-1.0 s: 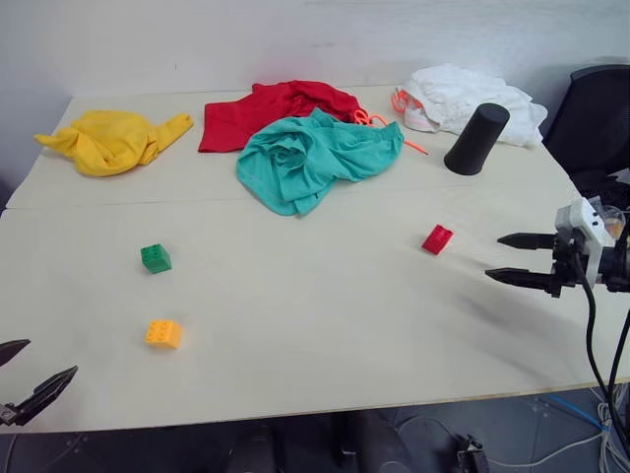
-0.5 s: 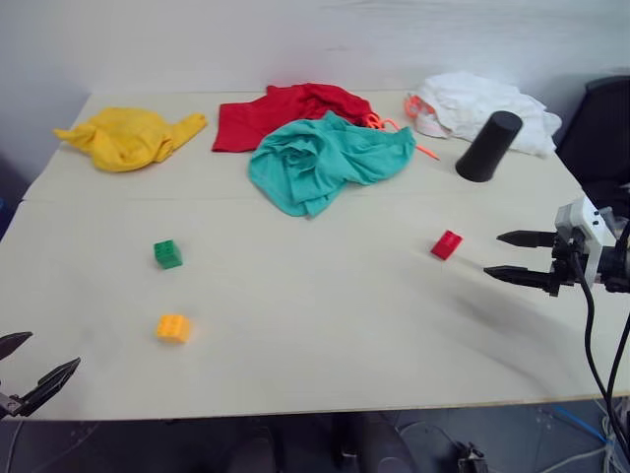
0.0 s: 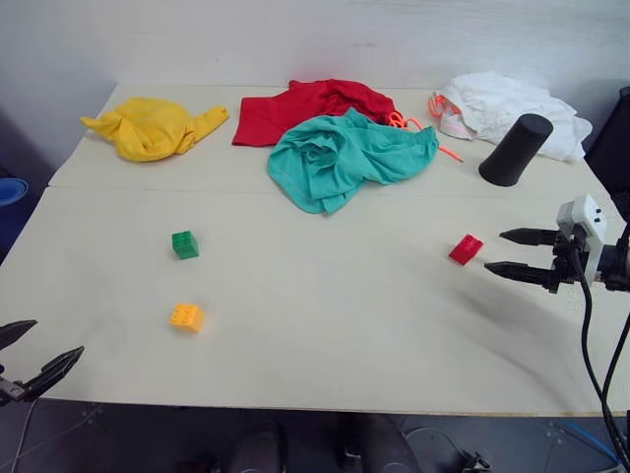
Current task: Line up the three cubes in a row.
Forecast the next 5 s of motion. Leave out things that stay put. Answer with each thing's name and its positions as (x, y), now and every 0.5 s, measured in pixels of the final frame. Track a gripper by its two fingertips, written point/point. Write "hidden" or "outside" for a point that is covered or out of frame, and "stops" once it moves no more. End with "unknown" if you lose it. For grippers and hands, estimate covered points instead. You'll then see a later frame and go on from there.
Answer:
red cube brick: (466, 249) (468, 249) (454, 262) (430, 297) (398, 341) (394, 339) (397, 340) stops
green cube brick: (185, 244) (185, 244) hidden (182, 245) (180, 245) (178, 245) (183, 244) (186, 242) (186, 242) (191, 242) (212, 250)
left gripper: (37, 321)/(85, 347) (198, 273)/(213, 327) (239, 266)/(244, 326) (273, 289)/(266, 353) (282, 306)/(271, 372) (222, 284)/(235, 336) (191, 256)/(198, 274) (175, 231)/(181, 220) (200, 236)/(213, 239) (200, 236)/(210, 243) (220, 242)/(226, 258)
right gripper: (499, 235)/(484, 265) (474, 219)/(457, 246) (456, 244)/(443, 268) (425, 287)/(419, 312) (391, 327)/(391, 356) (379, 310)/(391, 364) (385, 278)/(394, 330) (388, 251)/(394, 302) (377, 256)/(379, 309) (377, 255)/(378, 307) (386, 267)/(390, 320)

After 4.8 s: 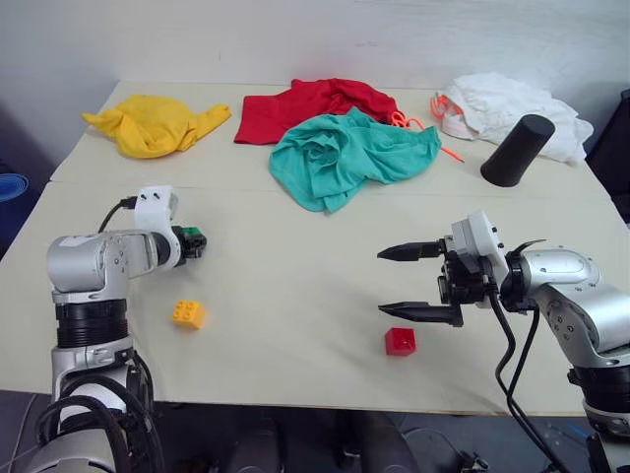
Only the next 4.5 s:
green cube brick: (190, 240) (246, 263) (282, 310) (304, 335) (305, 330) stops
yellow cube brick: (189, 314) (192, 313) hidden hidden hidden (190, 315) (188, 315) (191, 315) (210, 318) (233, 321)
left gripper: (197, 235)/(204, 244) (254, 254)/(259, 278) (288, 304)/(288, 325) (310, 331)/(307, 351) (308, 318)/(305, 351) (234, 298)/(235, 349) (183, 290)/(186, 339) (187, 300)/(188, 334) (210, 311)/(208, 334) (235, 310)/(230, 334)
right gripper: (377, 255)/(378, 307) (399, 286)/(408, 340) (420, 307)/(428, 363) (431, 317)/(439, 375) (427, 310)/(436, 367) (423, 293)/(431, 347) (417, 286)/(426, 338) (414, 287)/(423, 339) (416, 290)/(423, 343) (416, 294)/(423, 347)

